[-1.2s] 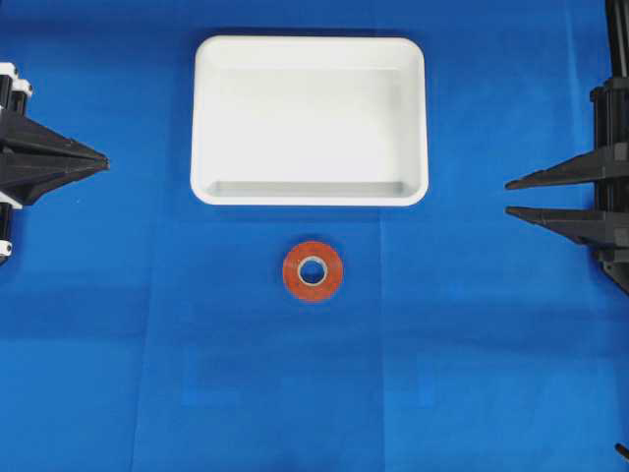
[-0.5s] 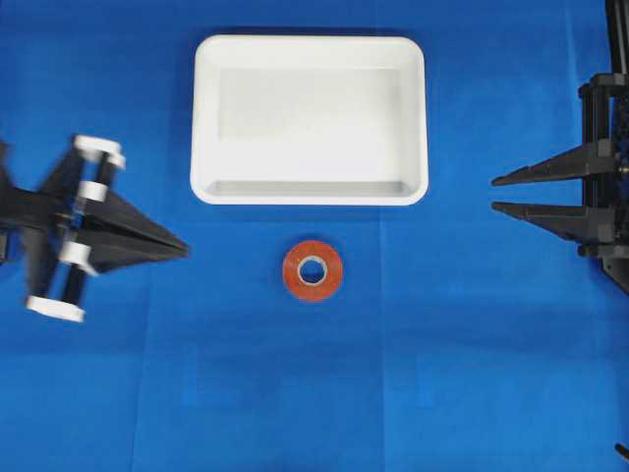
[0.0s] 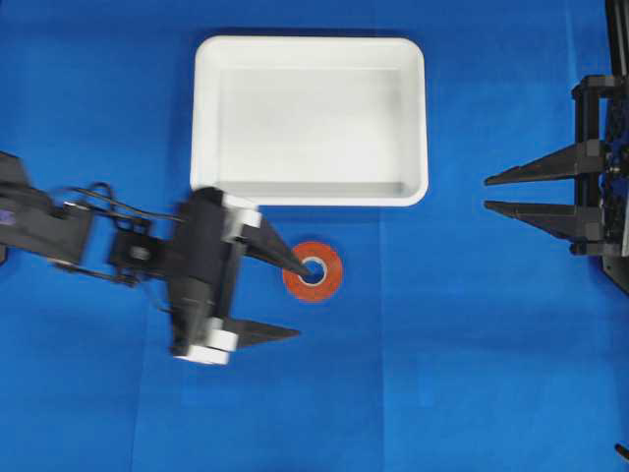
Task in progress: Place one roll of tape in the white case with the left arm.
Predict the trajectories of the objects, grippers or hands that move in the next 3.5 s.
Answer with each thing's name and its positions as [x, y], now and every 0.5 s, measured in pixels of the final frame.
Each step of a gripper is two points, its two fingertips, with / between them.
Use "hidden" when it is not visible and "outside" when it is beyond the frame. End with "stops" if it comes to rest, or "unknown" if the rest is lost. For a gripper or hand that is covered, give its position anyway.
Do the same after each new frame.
orange tape roll: [313, 270] [313, 270] [312, 270] [308, 263] [300, 152] [298, 139] stops
robot's left gripper: [305, 268]/[291, 337] [318, 274]/[315, 336] [310, 267]/[309, 318] [316, 270]/[315, 292] [304, 151]/[307, 172] [301, 147]/[304, 168] [305, 120]/[313, 172] [273, 138]/[275, 200]
robot's right gripper: [496, 172]/[496, 172] [492, 176]/[492, 176] [487, 180]/[487, 180] [486, 181]/[486, 181] [480, 184]/[480, 184] stops

